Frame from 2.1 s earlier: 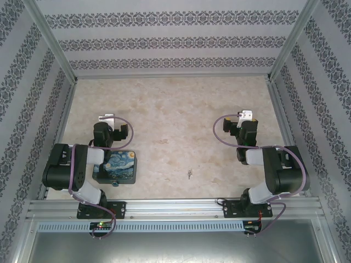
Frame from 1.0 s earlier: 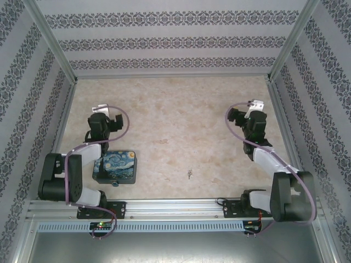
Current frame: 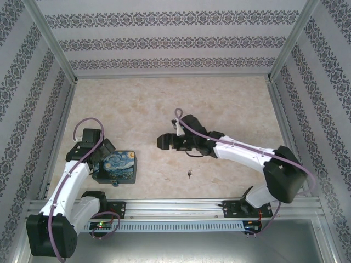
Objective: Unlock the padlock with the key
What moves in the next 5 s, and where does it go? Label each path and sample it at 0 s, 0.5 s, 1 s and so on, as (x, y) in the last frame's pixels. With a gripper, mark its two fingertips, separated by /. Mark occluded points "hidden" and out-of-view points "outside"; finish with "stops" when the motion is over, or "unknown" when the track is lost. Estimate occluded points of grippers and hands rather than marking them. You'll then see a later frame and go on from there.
Starry Night tin box: (115, 167) (119, 167) (124, 168) (135, 159) (153, 145) (165, 136) stops
small blue padlock: (115, 184) (119, 184) (124, 185) (136, 175) (155, 160) (166, 151) stops
robot's left gripper: (91, 160)/(108, 148) (99, 162)/(115, 149) (105, 162)/(119, 150) (116, 160)/(131, 149) (136, 141)/(152, 132) (150, 133)/(165, 125) (144, 127)/(161, 120) (137, 116)/(156, 111) (138, 123)/(156, 118) (136, 127)/(154, 122) (136, 127)/(154, 122)
robot's right gripper: (158, 143)/(171, 144) (141, 159)/(151, 159) (141, 160)/(148, 161) (148, 148)/(153, 150) (166, 129)/(171, 132) (178, 120)/(186, 127) (185, 114)/(197, 124) (197, 129)/(208, 137) (188, 164)/(201, 167) (185, 168)/(195, 170) (185, 171)/(194, 173)

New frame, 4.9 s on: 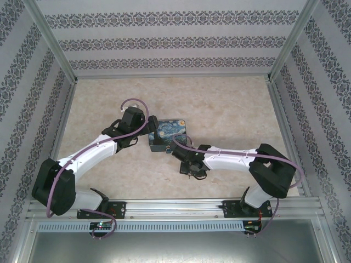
small silver keys on a ring: (190, 174) (189, 173) (188, 171) (189, 169) (190, 166) (191, 163) (182, 145) (179, 143) (179, 142) (179, 141) (179, 139)
robot's left gripper: (136, 127)/(154, 122) (137, 128)/(154, 123) (137, 128)/(155, 123) (138, 130)/(155, 125) (139, 131)/(157, 126) (147, 134)/(163, 127) (164, 135)/(172, 130) (171, 136)/(178, 132) (175, 137)/(179, 135) (178, 137)/(179, 136) (180, 134)/(180, 134)
robot's right gripper: (185, 170)/(194, 172) (187, 171)/(194, 172) (191, 169)/(191, 169) (196, 164)/(196, 164) (194, 165)/(194, 165) (192, 162)/(192, 162) (183, 144)/(183, 144) (181, 142)/(181, 142) (180, 142)/(180, 142) (180, 142)/(180, 142) (181, 136)/(187, 139)

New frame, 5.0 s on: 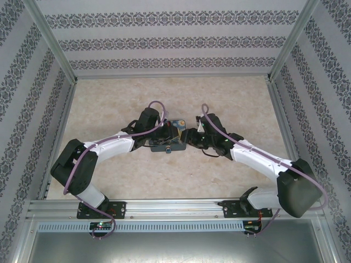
small silver keys on a ring: (179, 139) (182, 124) (184, 117) (183, 118) (182, 121) (182, 124) (182, 127) (184, 131) stops
robot's left gripper: (180, 134)/(180, 134) (181, 119)/(181, 119) (183, 108)/(183, 108) (183, 112)/(183, 112) (183, 112)/(183, 112) (183, 112)/(183, 112) (175, 116)/(182, 111) (173, 124)/(179, 115) (178, 131)/(182, 122) (181, 130)/(184, 126) (182, 128)/(183, 127)
robot's right gripper: (181, 137)/(187, 139) (197, 116)/(207, 124) (191, 116)/(194, 118) (184, 116)/(186, 117) (183, 117)/(184, 118) (181, 120)/(182, 120) (184, 125)/(184, 125) (185, 129)/(185, 129) (183, 129)/(183, 129) (183, 131)/(183, 131) (183, 132)/(183, 132)

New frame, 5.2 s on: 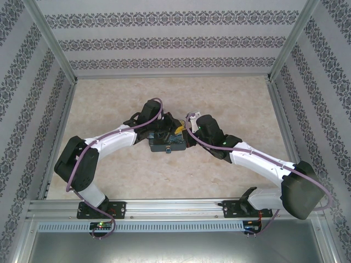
small silver keys on a ring: (184, 131) (180, 125) (175, 118) (174, 114) (173, 114) (172, 114) (171, 113) (171, 112) (170, 112) (169, 113) (170, 115)
robot's left gripper: (183, 128)/(183, 127) (179, 120)/(180, 120) (175, 113)/(175, 113) (172, 108)/(172, 108) (170, 107)/(170, 107) (170, 107)/(170, 107) (170, 107)/(170, 107) (169, 106)/(170, 106) (169, 106)/(169, 105) (169, 107)/(169, 107) (167, 110)/(170, 106)
robot's right gripper: (183, 132)/(184, 132) (194, 120)/(205, 121) (189, 110)/(194, 117) (176, 111)/(178, 120) (173, 110)/(173, 118) (173, 112)/(173, 114) (173, 111)/(173, 112) (173, 111)/(172, 121) (171, 108)/(170, 117) (171, 109)/(170, 113) (171, 110)/(171, 111)

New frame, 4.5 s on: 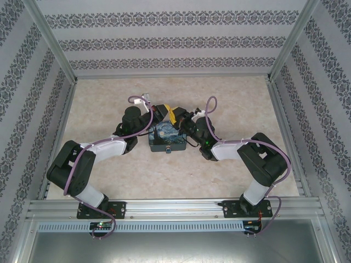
small silver keys on a ring: (169, 113) (170, 115) (171, 117) (171, 119) (169, 121) (168, 122) (169, 118) (171, 112) (173, 107) stops
robot's left gripper: (169, 107)/(169, 107) (167, 109)/(170, 106) (165, 119)/(169, 108) (165, 122)/(167, 115) (166, 121)/(167, 117) (166, 118)/(167, 118) (167, 118)/(167, 118) (169, 107)/(169, 107) (171, 100)/(171, 99) stops
robot's right gripper: (171, 109)/(170, 113) (171, 110)/(171, 111) (173, 114)/(173, 114) (171, 116)/(171, 116) (170, 118)/(170, 118) (170, 119)/(170, 119) (172, 115)/(173, 122) (191, 113)/(193, 119) (182, 106)/(184, 109) (174, 105)/(175, 107) (171, 104)/(172, 106)

